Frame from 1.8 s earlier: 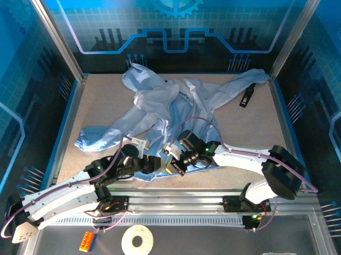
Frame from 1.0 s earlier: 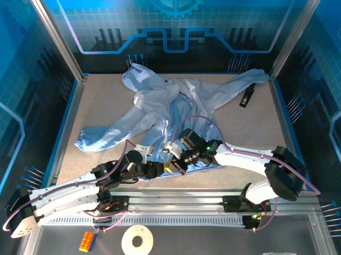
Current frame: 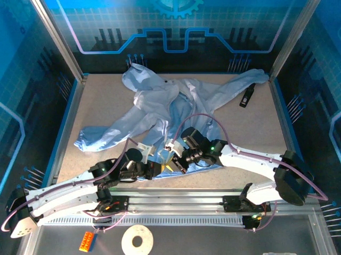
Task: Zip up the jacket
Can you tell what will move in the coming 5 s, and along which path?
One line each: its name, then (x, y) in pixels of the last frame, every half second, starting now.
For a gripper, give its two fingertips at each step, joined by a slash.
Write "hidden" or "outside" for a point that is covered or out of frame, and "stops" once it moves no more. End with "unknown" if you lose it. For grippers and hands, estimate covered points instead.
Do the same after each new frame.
robot's right gripper: (168, 165)/(168, 165) (168, 165)/(168, 165) (166, 165)/(166, 165) (166, 166)/(166, 166) (167, 165)/(167, 165) (166, 163)/(166, 163) (167, 160)/(167, 160) (169, 156)/(169, 156) (171, 152)/(171, 152) (173, 147)/(173, 147) (174, 144)/(174, 144)

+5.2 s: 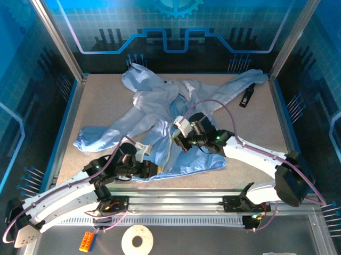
robot's left gripper: (160, 170)/(160, 170) (158, 172)/(159, 173) (157, 174)/(158, 174) (157, 174)/(157, 174) (157, 174)/(157, 174) (156, 173)/(157, 173) (155, 174)/(155, 174) (154, 175)/(154, 175) stops
robot's right gripper: (175, 138)/(175, 138) (176, 131)/(176, 131) (178, 126)/(178, 126) (179, 120)/(179, 120) (181, 114)/(181, 114) (178, 109)/(178, 109) (179, 110)/(179, 110) (180, 110)/(180, 110) (179, 105)/(179, 105) (181, 105)/(181, 105) (180, 102)/(180, 102)

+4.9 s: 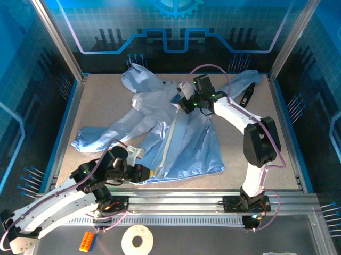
robot's left gripper: (152, 174)/(152, 174) (151, 174)/(151, 174) (151, 176)/(151, 176) (150, 178)/(151, 178) (151, 179)/(151, 179) (148, 175)/(150, 175) (147, 173)/(151, 173) (151, 169)/(159, 171) (168, 134)/(178, 135) (171, 129)/(183, 130) (172, 130)/(183, 133)
robot's right gripper: (180, 103)/(180, 103) (180, 100)/(180, 100) (186, 92)/(186, 92) (191, 88)/(191, 88) (180, 126)/(182, 125) (181, 134)/(184, 133) (180, 116)/(184, 115) (178, 122)/(181, 120) (184, 120)/(188, 119) (187, 123)/(188, 123) (188, 124)/(188, 124)

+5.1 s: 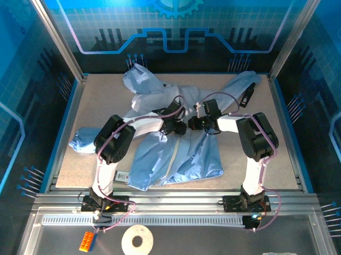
small white labeled box: (124, 177) (124, 177) (122, 176) (121, 175) (120, 174) stops
robot's left gripper: (176, 129)/(183, 131) (178, 128)/(178, 128) (177, 124)/(178, 124) (177, 123)/(177, 124) stops
robot's right gripper: (189, 124)/(189, 124) (190, 116)/(190, 116) (184, 110)/(186, 110) (180, 107)/(181, 106) (180, 111)/(181, 110) (179, 112)/(180, 111) (180, 113)/(180, 113) (180, 115)/(180, 115) (178, 115)/(178, 115) (178, 112)/(178, 112) (179, 110)/(179, 110)

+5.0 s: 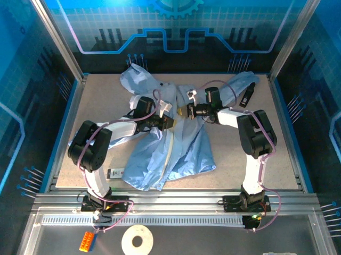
small white labeled box: (118, 173) (117, 173) (117, 172) (114, 172) (111, 171) stops
robot's left gripper: (175, 122)/(175, 122) (174, 123)/(175, 123) (174, 121)/(174, 121) (174, 120)/(174, 120) (173, 118)/(173, 118) (174, 124)/(175, 124) (170, 122)/(175, 125) (172, 101)/(180, 102) (174, 111)/(177, 111) (179, 100)/(179, 100) (177, 105)/(178, 105)
robot's right gripper: (179, 110)/(179, 110) (179, 108)/(179, 108) (178, 98)/(178, 98) (179, 89)/(179, 89) (176, 87)/(176, 87) (189, 79)/(189, 79) (185, 93)/(186, 93) (179, 98)/(185, 96) (189, 108)/(190, 107) (201, 103)/(205, 104) (189, 85)/(194, 85)

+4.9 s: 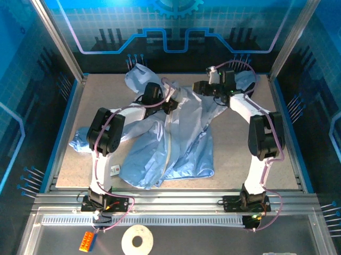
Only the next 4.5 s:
robot's left gripper: (178, 103)/(178, 103) (177, 108)/(178, 109) stops
robot's right gripper: (193, 87)/(198, 87) (178, 90)/(181, 90) (176, 92)/(179, 92) (177, 95)/(178, 95) (180, 95)/(180, 95) (179, 93)/(179, 93) (178, 94)/(178, 94) (177, 95)/(178, 95) stops

